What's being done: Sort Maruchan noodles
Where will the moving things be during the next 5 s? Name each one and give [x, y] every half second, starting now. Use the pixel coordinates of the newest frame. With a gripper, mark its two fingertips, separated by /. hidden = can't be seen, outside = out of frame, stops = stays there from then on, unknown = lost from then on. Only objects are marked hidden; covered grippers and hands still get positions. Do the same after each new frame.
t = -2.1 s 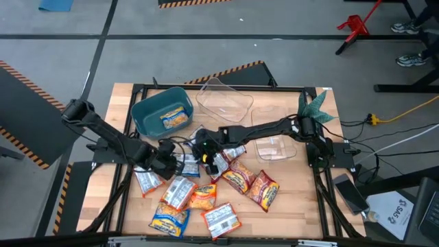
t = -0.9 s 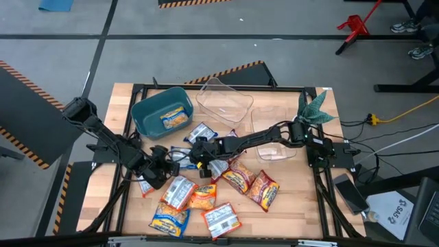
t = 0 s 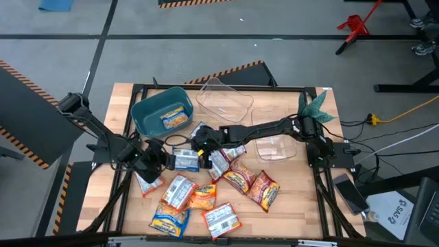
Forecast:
blue noodle packet: [185, 160] [185, 159] [179, 158] [174, 157] [175, 157] [177, 157] [180, 157] [182, 157] [182, 156] [181, 150] [183, 138]
robot's left gripper: [176, 157]/[176, 157] [176, 160]/[176, 160] [171, 162]/[171, 162] [168, 162]/[168, 162] [170, 162]/[170, 162] [173, 161]/[173, 161] [176, 159]/[176, 159] [177, 159]/[177, 159] [178, 157]/[179, 158] [175, 147]/[176, 148] [178, 137]/[178, 142]
robot's right gripper: [195, 151]/[195, 151] [196, 154]/[196, 150] [195, 161]/[191, 152] [196, 162]/[189, 151] [185, 157]/[180, 145] [186, 159]/[179, 148] [188, 160]/[180, 150] [186, 155]/[183, 150] [187, 156]/[185, 153] [189, 145]/[188, 142] [191, 126]/[191, 124]

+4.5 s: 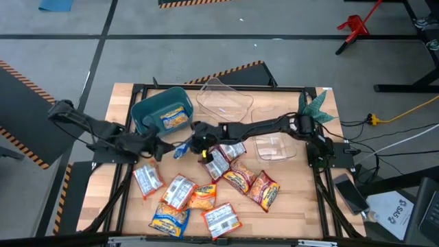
blue noodle packet: [181, 150] [183, 138] [184, 128] [184, 128] [183, 129] [178, 124] [167, 110] [157, 112] [159, 116] [160, 120] [160, 121]
robot's left gripper: [175, 147]/[176, 148] [178, 137]/[178, 142] [173, 127]/[176, 135] [178, 125]/[183, 135] [182, 129]/[188, 138] [183, 129]/[186, 134] [167, 115]/[172, 116] [154, 122]/[160, 121] [156, 122]/[162, 120] [154, 121]/[163, 117] [167, 101]/[171, 99]
robot's right gripper: [189, 145]/[188, 142] [191, 126]/[191, 124] [190, 125]/[190, 123] [190, 127]/[190, 125] [187, 131]/[187, 130] [187, 132]/[187, 127] [198, 109]/[199, 98] [203, 114]/[204, 103] [203, 115]/[204, 104] [205, 118]/[206, 107] [206, 118]/[207, 107]

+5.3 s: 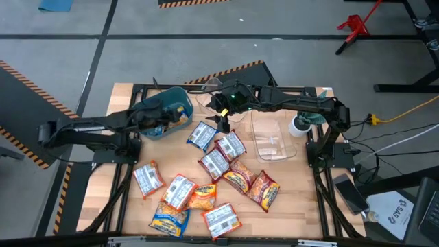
blue noodle packet: [160, 122] [160, 122] [160, 122] [160, 122] [159, 122] [158, 122] [153, 122] [150, 123] stops
robot's left gripper: [178, 115]/[183, 113] [165, 116]/[169, 115] [164, 105]/[166, 105] [171, 116]/[171, 116] [160, 111]/[160, 111] [177, 115]/[177, 115] [162, 116]/[162, 116] [157, 110]/[157, 110] [149, 120]/[149, 120] [167, 123]/[167, 123] [177, 112]/[177, 112]
robot's right gripper: [206, 118]/[207, 107] [207, 119]/[208, 108] [207, 118]/[207, 108] [207, 118]/[208, 107] [208, 118]/[209, 108] [208, 118]/[209, 108] [210, 120]/[210, 109] [208, 118]/[208, 107] [205, 123]/[206, 113] [207, 129]/[207, 119] [212, 149]/[207, 140]

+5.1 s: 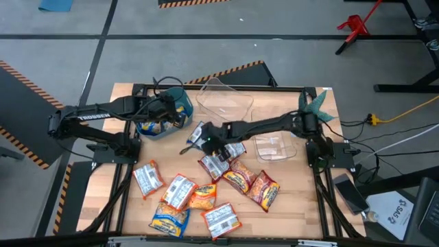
blue noodle packet: [202, 137] [202, 136] [202, 133] [192, 136] [182, 139] [168, 130] [157, 110] [157, 109] [158, 120] [161, 124] [163, 124]
robot's left gripper: [177, 113]/[178, 113] [176, 113]/[180, 115] [176, 113]/[179, 115] [176, 113]/[179, 115] [173, 111]/[176, 113] [148, 95]/[150, 96] [145, 95]/[148, 96] [144, 95]/[147, 95] [144, 96]/[147, 97] [158, 113]/[161, 114] [164, 125]/[165, 130]
robot's right gripper: [210, 148]/[205, 140] [208, 146]/[202, 134] [206, 141]/[205, 139] [207, 153]/[207, 153] [197, 153]/[197, 153] [175, 128]/[175, 128] [164, 114]/[164, 114] [163, 106]/[163, 106] [163, 115]/[164, 113] [167, 104]/[168, 103] [181, 77]/[180, 73]

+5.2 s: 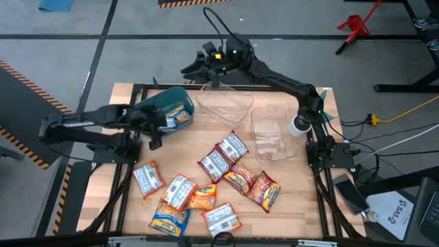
blue noodle packet: [163, 123] [163, 123] [164, 121] [165, 115] [166, 103] [165, 100] [164, 111] [157, 119] stops
robot's left gripper: [167, 127]/[169, 134] [165, 124]/[166, 134] [162, 123]/[165, 130] [169, 121]/[169, 121] [167, 98]/[167, 98] [170, 102]/[170, 102] [164, 111]/[164, 111] [152, 120]/[153, 120] [146, 125]/[148, 125] [158, 109]/[160, 110] [166, 149]/[167, 150]
robot's right gripper: [184, 75]/[182, 71] [186, 82]/[184, 78] [186, 82]/[184, 78] [192, 76]/[189, 72] [198, 74]/[195, 69] [199, 77]/[196, 73] [201, 83]/[197, 78] [203, 93]/[201, 88] [201, 103]/[200, 97] [210, 106]/[209, 100] [232, 124]/[230, 117]

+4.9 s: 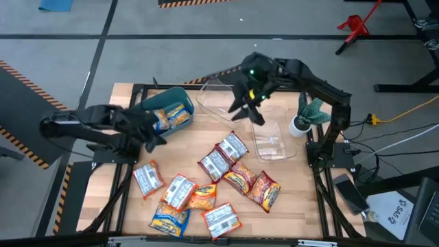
orange noodle packet with white label: [148, 179] [148, 179] [158, 175] [169, 169] [171, 164] [172, 162] [172, 162] [180, 156] [192, 147] stops
orange noodle packet with white label: [178, 192] [178, 192] [182, 190] [187, 187] stops
robot's left gripper: [166, 142]/[167, 143] [153, 172]/[153, 172] [150, 183]/[151, 183] [176, 169]/[176, 169] [196, 147]/[196, 147] [172, 159]/[172, 159] [162, 170]/[162, 170] [167, 167]/[167, 167] [187, 153]/[187, 153] [186, 153]/[186, 153] [188, 156]/[188, 156]
robot's right gripper: [232, 120]/[230, 114] [230, 128]/[227, 121] [230, 128]/[227, 121] [229, 128]/[226, 121] [226, 127]/[224, 120] [211, 134]/[209, 129] [210, 141]/[209, 136] [209, 140]/[209, 135] [208, 138]/[209, 133] [209, 136]/[209, 131] [210, 134]/[212, 129]

